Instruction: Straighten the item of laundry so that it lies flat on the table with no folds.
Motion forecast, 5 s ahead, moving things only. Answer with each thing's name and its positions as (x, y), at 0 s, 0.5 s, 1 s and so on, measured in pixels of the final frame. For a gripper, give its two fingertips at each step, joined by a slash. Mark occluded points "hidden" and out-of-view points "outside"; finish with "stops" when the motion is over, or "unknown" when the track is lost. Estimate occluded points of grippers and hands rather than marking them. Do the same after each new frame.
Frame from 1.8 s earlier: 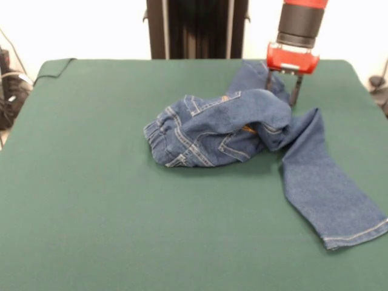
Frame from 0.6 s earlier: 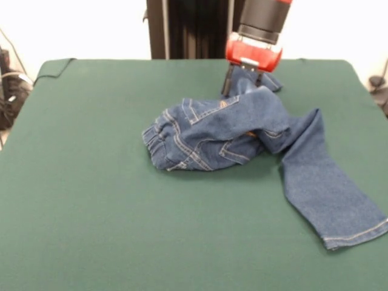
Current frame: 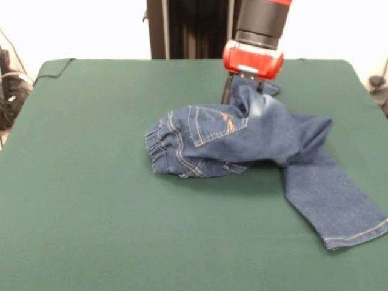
blue jeans: (269, 158) (275, 164) (281, 172) (284, 177) stops
red two-finger robot gripper: (224, 109)/(255, 116) (238, 120)/(269, 127) (263, 144)/(297, 152) (273, 183)/(310, 192) (277, 165)/(313, 176) (279, 88)/(310, 95) (186, 83)/(215, 90) (172, 94)/(202, 100) (188, 101)/(219, 106) (200, 108)/(231, 111) (202, 114)/(232, 118)

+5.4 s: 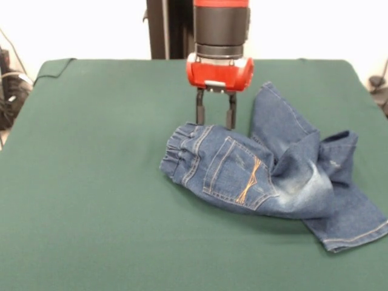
blue jeans: (283, 176) (283, 176) (283, 176) (283, 176) (283, 176) (279, 176) (268, 173) (262, 172) stops
red two-finger robot gripper: (200, 126)/(230, 130) (200, 119)/(228, 124) (206, 110)/(233, 116) (229, 90)/(252, 100) (250, 83)/(268, 97) (209, 113)/(220, 129) (151, 134)/(156, 152) (132, 136)/(136, 155) (136, 137)/(140, 155) (139, 137)/(144, 156) (144, 143)/(147, 153)

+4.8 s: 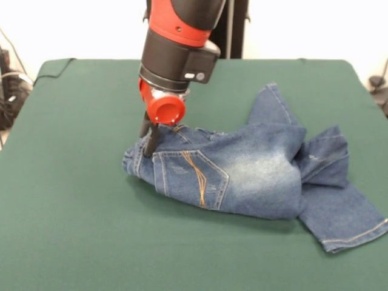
blue jeans: (265, 173) (265, 172) (250, 167) (209, 155) (143, 132) (158, 132) (183, 136) (209, 135) (223, 133) (241, 129) (223, 122)
red two-finger robot gripper: (142, 138)/(147, 157) (148, 145)/(149, 150) (126, 122)/(127, 126) (64, 68)/(64, 73) (8, 19)/(7, 24) (58, 1)/(58, 4) outside outside outside outside outside

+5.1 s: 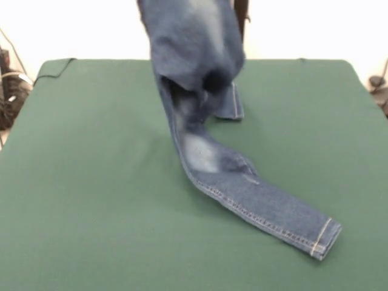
blue jeans: (219, 120) (151, 110) (129, 138) (127, 143) (139, 145) (159, 148) (175, 154) (186, 160) (197, 164) (214, 168) (234, 172)
red two-finger robot gripper: outside outside outside outside outside (158, 17)/(160, 21) (197, 37)/(200, 41) (231, 60)/(234, 64) (261, 79)/(265, 84) (300, 98)/(303, 103) (342, 114)/(345, 119)

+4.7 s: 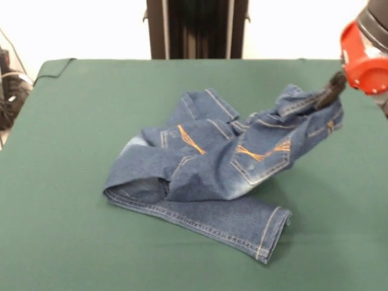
blue jeans: (220, 169) (242, 175) (250, 182) (255, 188) stops
red two-finger robot gripper: (314, 104)/(317, 109) (361, 121)/(364, 126) outside outside outside outside outside (100, 15)/(106, 21) (142, 32)/(150, 36) (190, 57)/(203, 59) (201, 75)/(215, 79)

